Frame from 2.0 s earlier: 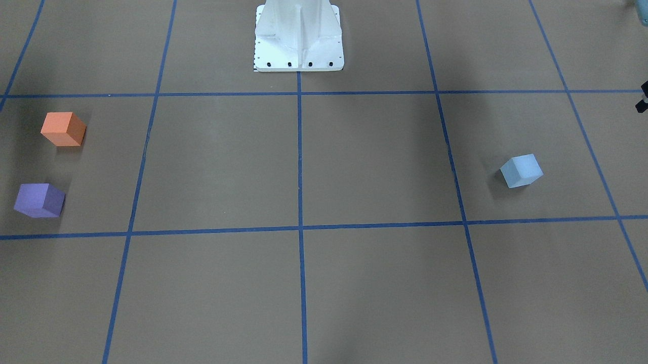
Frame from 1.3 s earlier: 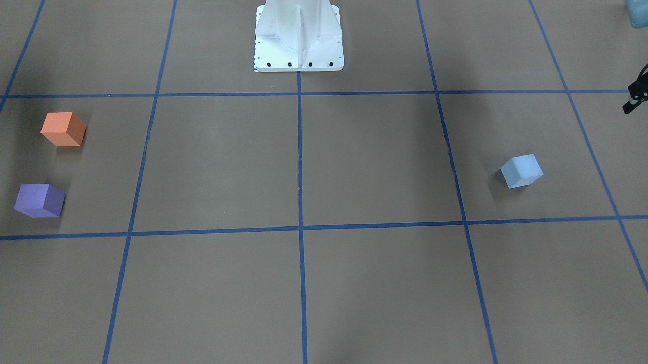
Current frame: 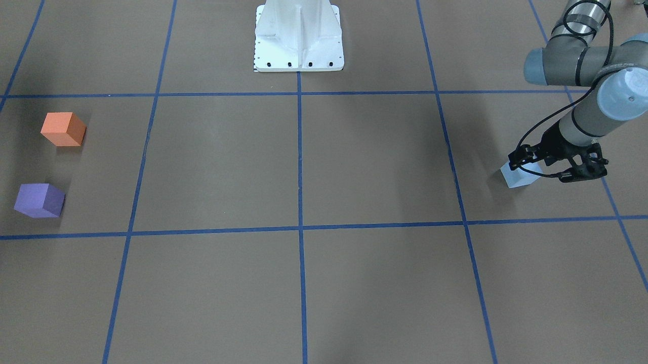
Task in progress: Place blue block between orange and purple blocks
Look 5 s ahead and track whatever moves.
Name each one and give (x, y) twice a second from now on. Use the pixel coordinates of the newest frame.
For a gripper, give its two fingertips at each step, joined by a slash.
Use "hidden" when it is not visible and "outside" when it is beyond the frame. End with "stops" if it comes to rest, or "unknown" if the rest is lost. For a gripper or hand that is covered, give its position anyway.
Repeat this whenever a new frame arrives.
light blue block: (521, 171) (515, 173) (509, 174) (481, 174) (364, 164) (290, 163) (224, 162) stops
robot's left gripper: (544, 163)/(511, 167) (538, 168)/(505, 171) (530, 172)/(502, 175) (497, 178)/(475, 178) (375, 162)/(351, 161) (270, 159)/(246, 159) (239, 163)/(216, 162) (244, 160)/(212, 159) (232, 154)/(194, 151) (275, 152)/(233, 149) (376, 161)/(334, 158)
robot's right gripper: outside outside outside outside outside outside outside outside outside (2, 147)/outside (125, 163)/(91, 167)

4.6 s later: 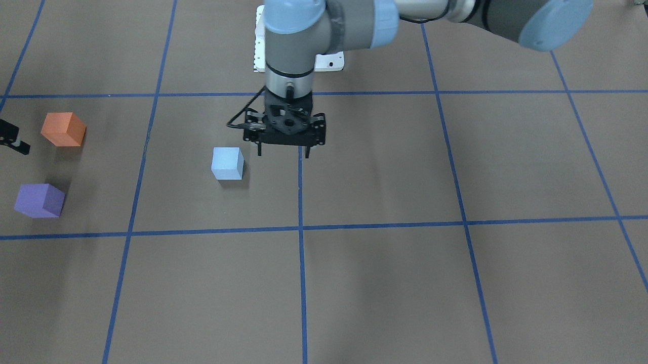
light blue block: (228, 164) (228, 164) (228, 164) (228, 164) (228, 164) (199, 162) (141, 159) (83, 156) (48, 155) (47, 159) (47, 162)
robot's left gripper: (304, 155)/(262, 152) (389, 163)/(348, 160) (400, 168)/(359, 166) stops
robot's right gripper: (29, 150)/outside (161, 163)/(127, 167) (228, 159)/(193, 162) (240, 160)/(205, 162) (249, 166)/(214, 167) (244, 170)/(220, 171) (196, 163)/(173, 164) (99, 155)/(74, 157) (61, 157)/(38, 158) (57, 161)/(35, 161) (63, 165)/(41, 166)

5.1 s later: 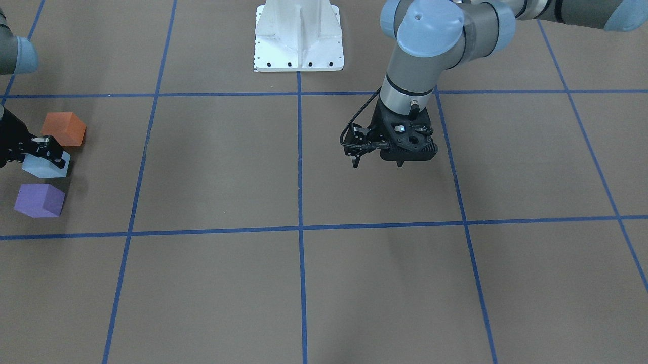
robot's left gripper: (397, 165)/(356, 165) (396, 165)/(356, 165) (396, 165)/(356, 165) (403, 160)/(362, 160) (483, 134)/(443, 132) (577, 141)/(533, 134) outside/(616, 133) outside/(633, 130) outside/(637, 126) stops
robot's right gripper: (65, 165)/(42, 166) (71, 165)/(49, 166) (75, 163)/(40, 165) (48, 153)/(12, 156) outside outside outside outside outside outside outside

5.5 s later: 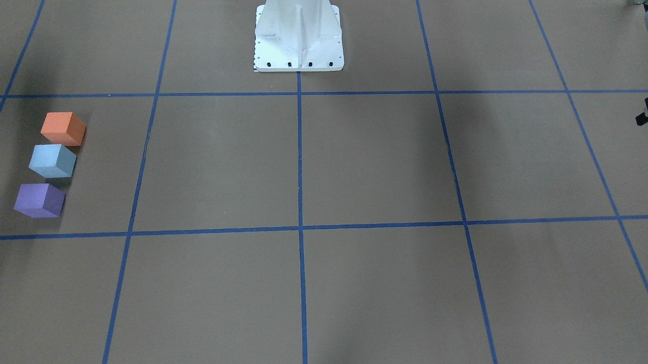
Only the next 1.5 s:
robot's left gripper: outside/(639, 123) outside/(638, 122) outside/(640, 119) outside

